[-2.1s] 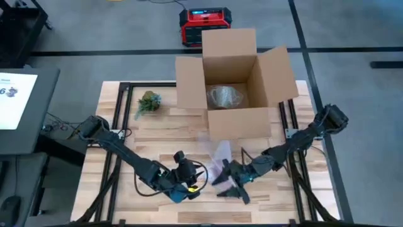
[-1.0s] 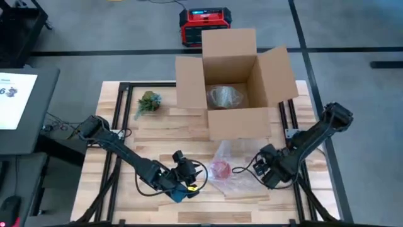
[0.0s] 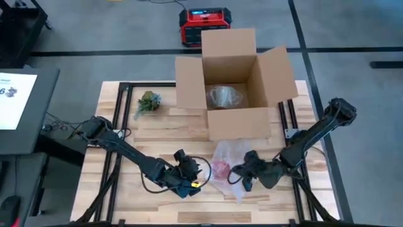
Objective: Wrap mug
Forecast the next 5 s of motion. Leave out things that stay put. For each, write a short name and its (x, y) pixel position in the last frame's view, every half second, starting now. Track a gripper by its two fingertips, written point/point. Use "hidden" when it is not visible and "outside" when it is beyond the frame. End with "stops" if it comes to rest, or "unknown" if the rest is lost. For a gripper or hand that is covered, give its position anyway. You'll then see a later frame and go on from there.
red mug: (220, 170) (220, 170) (220, 170) (220, 170) (220, 170) (219, 169) (215, 169) (210, 169) (206, 170) stops
bubble wrap sheet: (227, 169) (224, 167) (220, 164) (217, 163) (216, 164) (214, 164) (211, 165) (209, 165) (206, 166) stops
left gripper: (200, 165)/(202, 170) (203, 170)/(205, 175) (206, 175)/(207, 181) (208, 173)/(209, 179) (202, 165)/(203, 172) (197, 164)/(198, 170) (196, 164)/(198, 170) (196, 165)/(197, 170) (195, 166)/(197, 171) (194, 171)/(195, 176) (192, 175)/(193, 181)
right gripper: (232, 172)/(231, 169) (223, 174)/(222, 168) (213, 176)/(214, 168) (209, 180)/(209, 170) (211, 187)/(211, 176) (217, 192)/(215, 182) (216, 191)/(214, 181) (213, 189)/(212, 179) stops

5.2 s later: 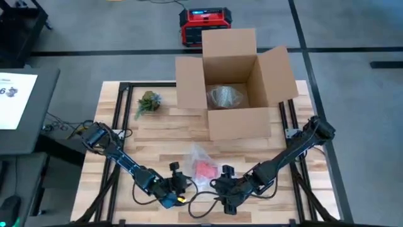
red mug: (205, 170) (207, 168) (211, 165) (212, 165) (207, 163) (209, 161) (210, 159) (210, 158) (209, 157) (209, 160) (211, 177)
bubble wrap sheet: (204, 167) (206, 166) (213, 166) (214, 165) (208, 166) (210, 165) (211, 165) (210, 164) (209, 164) (208, 167) (213, 181)
left gripper: (191, 177)/(192, 183) (195, 176)/(195, 182) (201, 174)/(202, 180) (204, 175)/(204, 178) (207, 176)/(207, 178) (208, 173)/(208, 178) (208, 171)/(209, 178) (207, 169)/(208, 177) (205, 169)/(207, 177) (205, 170)/(206, 176) (209, 173)/(210, 177)
right gripper: (213, 189)/(213, 180) (213, 189)/(213, 180) (213, 189)/(213, 180) (232, 175)/(232, 163) (220, 168)/(219, 155) (224, 170)/(223, 159) (229, 171)/(228, 163) (227, 170)/(226, 163) (222, 168)/(221, 161) (219, 167)/(218, 162) (228, 178)/(227, 172)

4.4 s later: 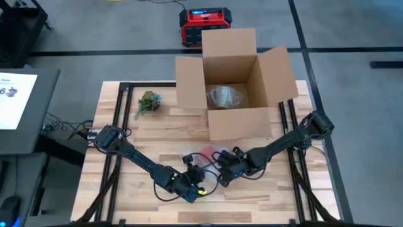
red mug: (208, 156) (211, 174) (210, 189) (206, 198) (202, 199) (198, 202) (196, 203) (193, 203) (192, 202) (196, 198) (200, 193)
bubble wrap sheet: (207, 164) (212, 178) (214, 190) (211, 195) (206, 193) (205, 191) (202, 190) (199, 189) (198, 187) (202, 183) (207, 180)
left gripper: (204, 169)/(205, 176) (208, 173)/(209, 177) (211, 180)/(211, 183) (210, 189)/(211, 192) (210, 185)/(211, 189) (198, 178)/(201, 186) (192, 186)/(195, 194) (186, 195)/(189, 203) (183, 201)/(186, 209) (189, 197)/(192, 206) (197, 193)/(200, 202)
right gripper: (217, 165)/(216, 160) (226, 176)/(225, 170) (230, 184)/(230, 175) (229, 185)/(229, 173) (229, 183)/(229, 173) (225, 180)/(225, 175) (211, 192)/(210, 188) (198, 205)/(196, 201) (188, 214)/(187, 211) (195, 208)/(193, 205) (203, 202)/(203, 197)

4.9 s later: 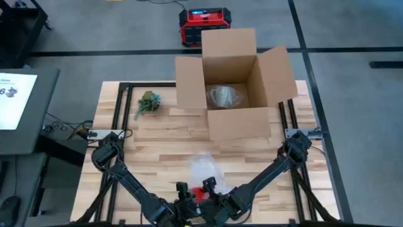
red mug: (199, 194) (206, 189) (212, 183) (215, 181) (215, 181) (215, 181) (216, 180) (217, 179) stops
bubble wrap sheet: (206, 180) (212, 177) (218, 173) (219, 171) (214, 171) (212, 173) (211, 174) (214, 173) (221, 170) (227, 170) (234, 170)
left gripper: (195, 195)/(198, 204) (207, 186)/(208, 193) (219, 178)/(219, 181) (203, 180)/(205, 186) (191, 184)/(193, 192) (195, 185)/(198, 193) (204, 184)/(205, 193) (209, 183)/(210, 191) (209, 182)/(210, 190) (207, 185)/(208, 193) (206, 184)/(207, 192)
right gripper: (200, 204)/(199, 200) (218, 194)/(217, 187) (237, 185)/(235, 175) (238, 183)/(238, 172) (228, 186)/(226, 175) (224, 188)/(221, 178) (221, 189)/(219, 181) (220, 191)/(218, 184) (222, 190)/(221, 186) (237, 186)/(235, 178) (252, 179)/(250, 168)

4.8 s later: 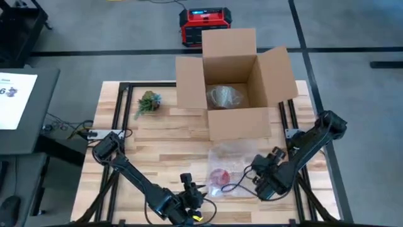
bubble wrap sheet: (234, 170) (235, 170) (235, 170) (230, 172) (227, 173) (224, 173) (221, 173) (218, 174) stops
left gripper: (206, 185)/(207, 193) (206, 184)/(208, 192) (207, 183)/(209, 190) (208, 181)/(210, 189) (210, 181)/(211, 186) (210, 179)/(211, 185) (210, 177)/(211, 185) (208, 179)/(210, 187) (205, 178)/(207, 187) (200, 175)/(202, 183) (192, 173)/(194, 180)
right gripper: (254, 180)/(251, 168) (250, 178)/(248, 169) (246, 176)/(244, 169) (231, 173)/(229, 170) (222, 178)/(220, 176) (218, 184)/(216, 179) (217, 189)/(216, 181) (218, 196)/(217, 186) (223, 203)/(221, 194) (225, 200)/(222, 191) (215, 185)/(213, 173)

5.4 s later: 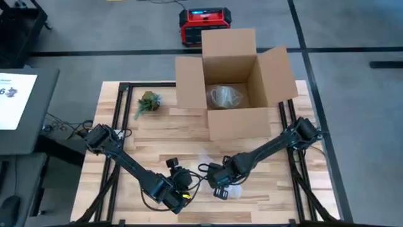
right gripper: (211, 183)/(210, 171) (215, 187)/(214, 174) (213, 186)/(212, 172) (212, 184)/(212, 170) (214, 184)/(214, 170) (213, 182)/(212, 168) (212, 182)/(212, 168) (210, 183)/(210, 169) (209, 180)/(212, 167) (211, 179)/(214, 166) (215, 180)/(218, 166)

